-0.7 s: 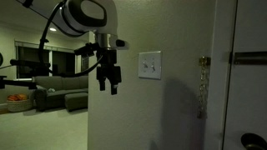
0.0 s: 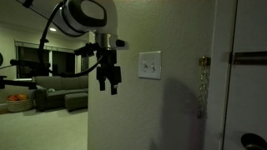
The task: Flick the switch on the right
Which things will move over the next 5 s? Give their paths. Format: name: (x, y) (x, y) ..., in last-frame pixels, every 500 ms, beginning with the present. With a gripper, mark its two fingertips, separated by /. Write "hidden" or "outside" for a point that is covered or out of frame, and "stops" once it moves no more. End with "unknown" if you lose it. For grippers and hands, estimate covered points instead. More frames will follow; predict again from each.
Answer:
gripper: (114, 94)/(103, 91) (114, 95)/(103, 91) (125, 91)/(114, 88) (142, 83)/(130, 81) (154, 78)/(143, 77) (156, 74)/(151, 74) (157, 73)/(150, 72) (151, 72)/(151, 72) (151, 71)/(151, 71) (152, 62)/(151, 62) (152, 61)/(149, 61)

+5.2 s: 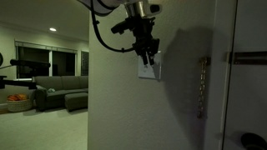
gripper: (152, 65)/(147, 65) (157, 66)/(145, 66) (158, 67)/(147, 66) (154, 68)/(150, 68) (152, 68)/(151, 68) (152, 67)/(151, 67) (152, 65)/(151, 65) (152, 65)/(151, 65) (147, 56)/(139, 56) (142, 75)/(127, 73) (131, 96)/(118, 90)

